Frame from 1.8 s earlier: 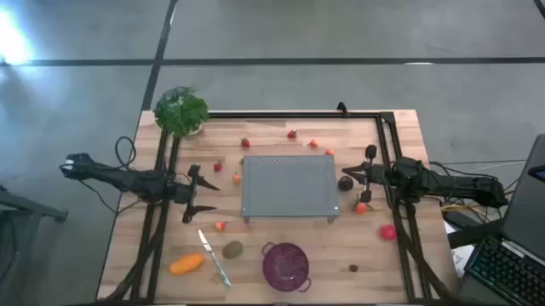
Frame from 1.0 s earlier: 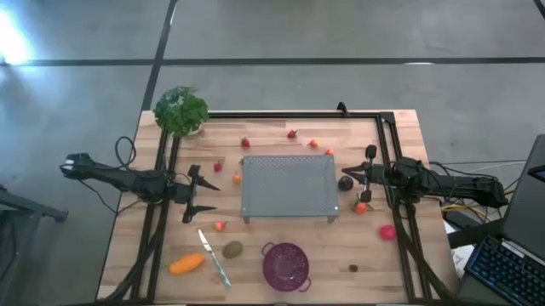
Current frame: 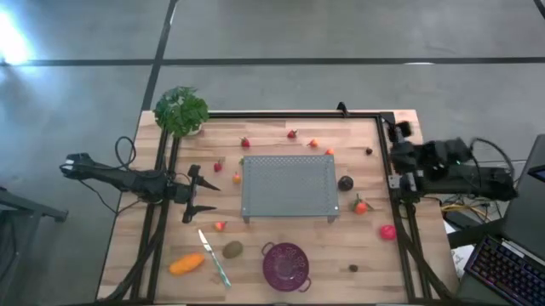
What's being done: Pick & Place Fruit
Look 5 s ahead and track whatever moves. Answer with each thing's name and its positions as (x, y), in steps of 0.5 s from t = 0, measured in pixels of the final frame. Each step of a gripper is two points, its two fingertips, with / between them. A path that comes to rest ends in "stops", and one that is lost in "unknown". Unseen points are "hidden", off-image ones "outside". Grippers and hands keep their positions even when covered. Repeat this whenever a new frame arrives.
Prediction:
purple colander: (285, 267) (285, 267) (285, 267) (285, 267) (285, 267) (285, 267) (285, 267) (285, 267) (288, 274) (291, 278) (293, 272)
robot's right gripper: (380, 155)/(380, 155) (311, 186)/(311, 186) (308, 217)/(308, 217) (306, 240)/(306, 240) (301, 255)/(306, 249) (301, 260)/(308, 251) (302, 259)/(307, 253) (302, 259)/(305, 255) (303, 257)/(304, 257) (304, 257)/(304, 257) (305, 249)/(305, 248)

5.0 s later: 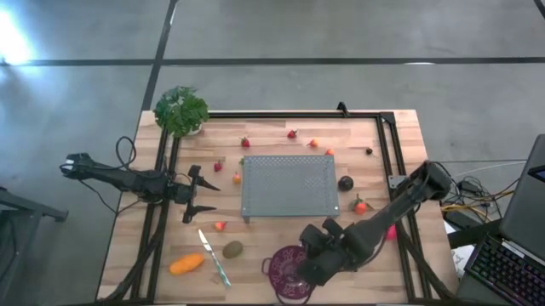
purple colander: (293, 272) (301, 247) (303, 210) (307, 187) (310, 173) (312, 176) stops
robot's right gripper: (305, 249)/(305, 248) (312, 221)/(312, 221) (316, 188)/(316, 188) (321, 166)/(321, 166) (321, 155)/(321, 155) (325, 161)/(325, 161) (324, 161)/(324, 161) (326, 160)/(326, 160) (325, 161)/(326, 159) (322, 161)/(326, 156) (323, 156)/(328, 149)

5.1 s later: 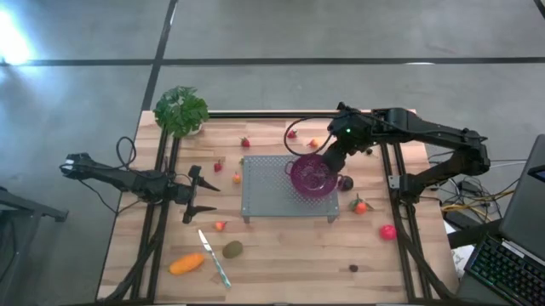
robot's right gripper: (325, 154)/(331, 148) (347, 149)/(350, 146) (358, 141)/(359, 140) (354, 140)/(355, 138) (352, 124)/(356, 121) (348, 123)/(356, 119) (343, 128)/(353, 123) (353, 120)/(364, 118) (355, 100)/(370, 90) (351, 95)/(364, 86) (366, 109)/(376, 101)

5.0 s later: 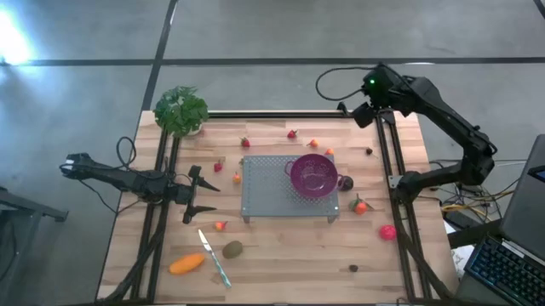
robot's right gripper: (366, 109)/(376, 101) (363, 117)/(373, 108) (367, 135)/(376, 127) (369, 149)/(377, 141) (366, 153)/(374, 145) (363, 153)/(371, 146) (363, 157)/(371, 150) (364, 156)/(371, 150) (364, 155)/(371, 150) (364, 157)/(369, 152) (361, 158)/(367, 154)

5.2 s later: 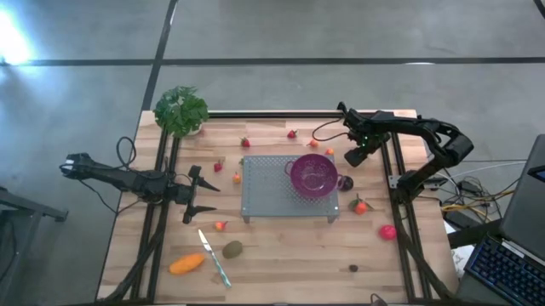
robot's right gripper: (361, 158)/(366, 154) (362, 157)/(365, 154) (362, 158)/(365, 154) (362, 158)/(366, 154) (362, 157)/(366, 153) (363, 155)/(365, 152) (362, 158)/(366, 155) (362, 158)/(366, 155) (363, 152)/(367, 148) (356, 130)/(360, 127) (337, 129)/(340, 125)

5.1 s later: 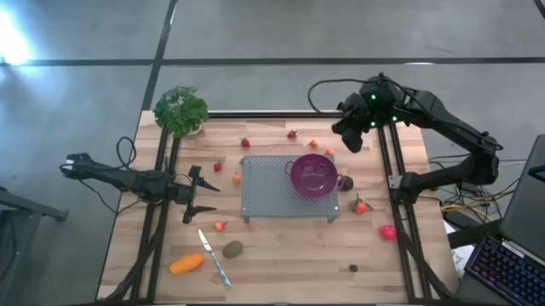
blackberry: (336, 128) (321, 146) (314, 152) (313, 160) (313, 168) (311, 175) (308, 182) stops
robot's right gripper: (333, 132)/(335, 127) (320, 149)/(321, 143) (313, 155)/(314, 149) (312, 167)/(313, 162) (316, 175)/(317, 170) (316, 176)/(317, 169) (316, 174)/(317, 166) (319, 170)/(320, 164) (331, 169)/(331, 167) (355, 159)/(355, 159) (371, 168)/(371, 168)

